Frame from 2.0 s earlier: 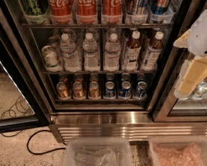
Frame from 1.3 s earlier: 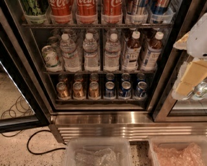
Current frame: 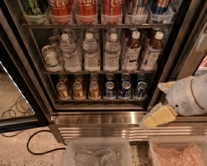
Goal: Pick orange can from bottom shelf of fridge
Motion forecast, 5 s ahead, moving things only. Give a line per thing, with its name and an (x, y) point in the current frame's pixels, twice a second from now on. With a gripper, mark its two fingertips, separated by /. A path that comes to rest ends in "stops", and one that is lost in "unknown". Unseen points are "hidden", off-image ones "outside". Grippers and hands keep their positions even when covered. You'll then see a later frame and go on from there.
robot gripper: (140, 126)/(158, 85) (137, 127)/(156, 87) (130, 129)/(152, 92) (115, 143)/(141, 111) (103, 151)/(131, 125) (102, 151)/(130, 127) (97, 153)/(128, 131) (91, 148)/(123, 128) (86, 142)/(118, 124) (82, 135)/(115, 120) (84, 128)/(115, 116)

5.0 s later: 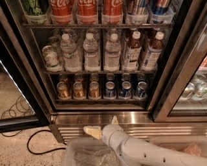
robot gripper: (84, 128)/(115, 116) (82, 127)/(113, 115) (80, 123)/(111, 112) (80, 118)/(110, 108) (79, 113)/(110, 104) (79, 109)/(110, 101) (79, 108)/(109, 100) (80, 105)/(105, 98) (81, 101)/(102, 96) (82, 98)/(100, 94) (82, 95)/(99, 91)

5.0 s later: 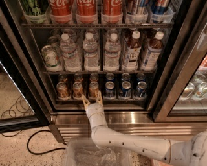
orange can: (94, 89) (94, 89) (94, 89) (94, 89) (94, 89) (94, 90) (94, 90) (94, 88) (96, 84) (98, 86) (100, 89)
robot gripper: (82, 95)/(99, 91) (84, 93)/(100, 90) (86, 92)/(101, 89) (87, 90)/(102, 88) (87, 88)/(102, 86) (87, 87)/(101, 86) (88, 88)/(101, 86) (87, 86)/(101, 84) (89, 82)/(103, 81) (91, 84)/(105, 83) (93, 87)/(108, 86)

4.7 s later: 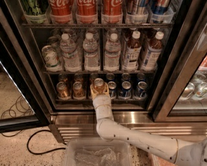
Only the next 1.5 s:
orange can: (99, 87) (101, 90) (103, 93) (105, 96)
robot gripper: (92, 85)/(106, 83) (93, 89)/(108, 87) (95, 92)/(110, 90) (97, 95)/(113, 92)

